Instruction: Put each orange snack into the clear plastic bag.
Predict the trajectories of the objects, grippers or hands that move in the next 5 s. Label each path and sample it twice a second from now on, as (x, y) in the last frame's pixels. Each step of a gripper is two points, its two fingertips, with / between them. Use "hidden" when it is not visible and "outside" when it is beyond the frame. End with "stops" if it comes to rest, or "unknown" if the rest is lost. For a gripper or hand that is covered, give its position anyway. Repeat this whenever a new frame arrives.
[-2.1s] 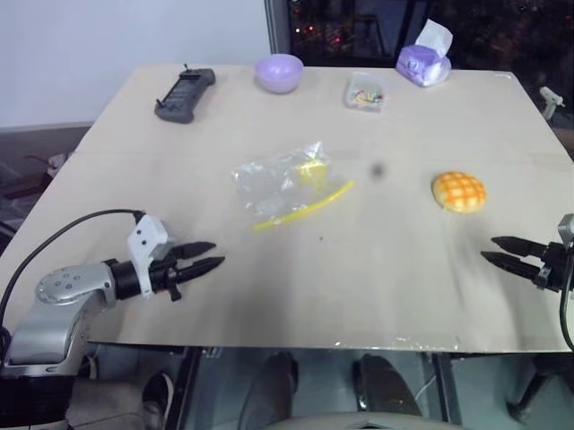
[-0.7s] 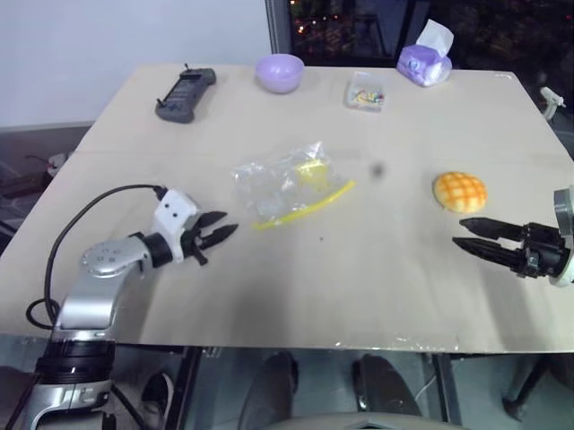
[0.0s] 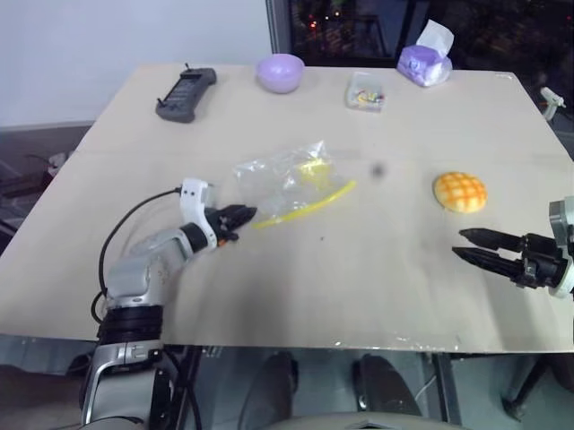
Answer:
clear plastic bag with yellow zipper: (290, 185) (290, 185) (304, 182) (319, 183) (337, 160) (333, 157) (327, 154) (312, 158) (300, 161) stops
left gripper: (248, 207)/(257, 210) (250, 201)/(257, 201) (266, 193)/(271, 194) (283, 190)/(285, 192) (307, 148)/(309, 150) (305, 144)/(307, 146) (302, 142)/(305, 143) (262, 121)/(270, 123) (243, 123)/(254, 128) (295, 193)/(301, 209) (293, 179)/(300, 193)
right gripper: (458, 232)/(451, 248) (461, 234)/(454, 250) (458, 239)/(450, 256) (455, 232)/(446, 249) (398, 188)/(387, 205) (370, 180)/(361, 196) (353, 177)/(349, 185) (349, 168)/(346, 174) (343, 161)/(342, 165) (335, 162)/(333, 166) (334, 162)/(332, 166)

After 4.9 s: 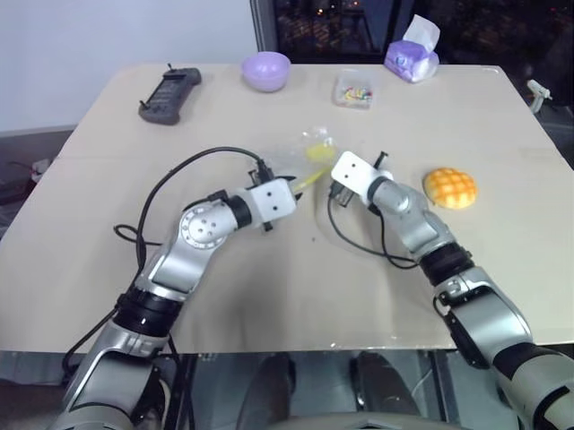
clear plastic bag with yellow zipper: (298, 159) (297, 161) (296, 163) (299, 163) (302, 164) (303, 163) (306, 160) (314, 164) (324, 174) (329, 174) (336, 172)
left gripper: (297, 177)/(303, 193) (295, 183)/(300, 192) (297, 188)/(300, 191) (298, 188)/(299, 191) (298, 189)/(300, 192) (300, 190)/(302, 193) (304, 193)/(306, 195) (313, 193)/(314, 195) (322, 190)/(323, 193) stops
right gripper: (334, 162)/(332, 166) (334, 163)/(332, 166) (335, 163)/(333, 167) (337, 168)/(334, 172) (340, 174)/(335, 179) (341, 171)/(335, 176) (333, 166)/(327, 170) (331, 171)/(326, 176) (335, 171)/(328, 185) (339, 165)/(327, 197) (382, 174)/(365, 205)

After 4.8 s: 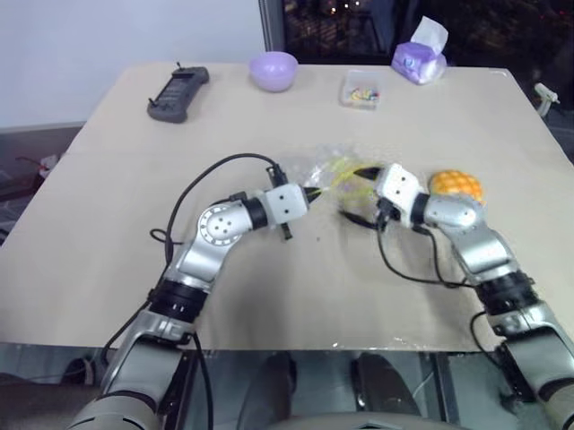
clear plastic bag with yellow zipper: (334, 172) (339, 173) (342, 173) (343, 173) (345, 171) (347, 175) (351, 183) (356, 187) stops
round orange waffle-patterned bun: (459, 192) (459, 192) (463, 193) (415, 194) (388, 192) (380, 190) (366, 182) (355, 182) (352, 186) stops
left gripper: (321, 189)/(322, 192) (324, 190)/(325, 192) (326, 190)/(327, 193) (328, 190)/(329, 193) (332, 192)/(333, 194) (342, 195)/(342, 198) (353, 200)/(354, 204) stops
right gripper: (353, 172)/(339, 211) (424, 176)/(403, 197) (460, 184)/(450, 189) (415, 184)/(409, 191) (389, 181)/(383, 189) (383, 180)/(377, 188) (375, 171)/(362, 181) (391, 175)/(371, 193) (410, 172)/(387, 198) (415, 160)/(394, 189) (409, 172)/(402, 183)

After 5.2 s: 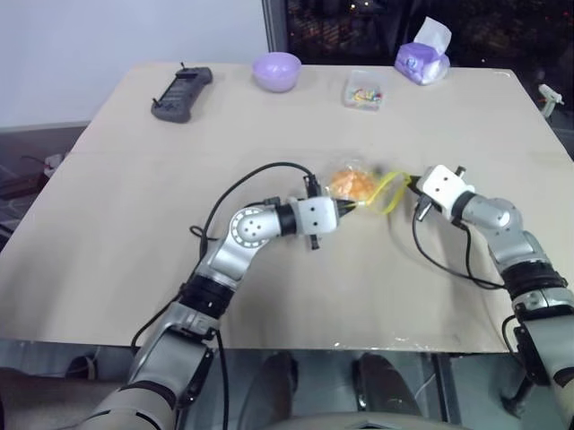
clear plastic bag with yellow zipper: (357, 187) (386, 154) (386, 168) (387, 169) (388, 170) (388, 171) (388, 170) (388, 170) (387, 170) (385, 169) (383, 159)
round orange waffle-patterned bun: (352, 186) (384, 163) (383, 178) (383, 178) (383, 178) (383, 178) (383, 178) (383, 178) (383, 178) (382, 177) (379, 166)
left gripper: (355, 202)/(356, 205) (348, 133)/(350, 136) (349, 150)/(351, 154) (351, 159)/(352, 162) (352, 165)/(354, 169) (353, 168)/(354, 171) (352, 166)/(354, 169) (352, 166)/(354, 169) (351, 161)/(352, 164) (347, 152)/(349, 156) (343, 136)/(345, 139)
right gripper: (408, 176)/(405, 180) (446, 116)/(444, 123) (444, 162)/(433, 186) (409, 151)/(400, 179) (376, 151)/(370, 179) (356, 156)/(354, 173) (355, 161)/(354, 170) (355, 163)/(354, 169) (376, 155)/(375, 161) (412, 142)/(410, 148) (435, 126)/(433, 133)

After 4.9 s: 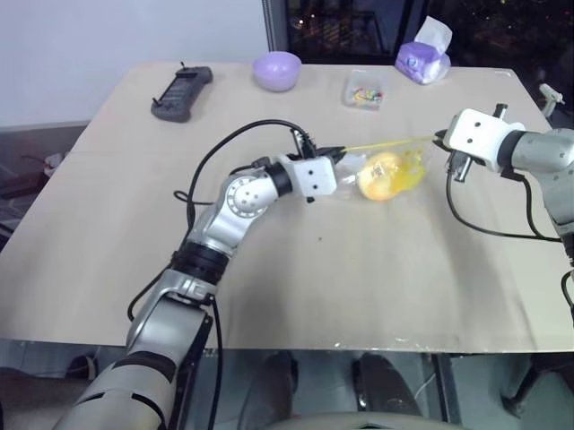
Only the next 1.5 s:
clear plastic bag with yellow zipper: (384, 168) (381, 121) (357, 202) (364, 204)
round orange waffle-patterned bun: (381, 176) (372, 124) (361, 193) (364, 193)
left gripper: (344, 147)/(346, 150) (338, 90)/(340, 95) (341, 228)/(343, 236) (291, 214)/(302, 236)
right gripper: (435, 133)/(432, 141) (436, 96)/(434, 103) (406, 204)/(404, 215) (458, 216)/(448, 242)

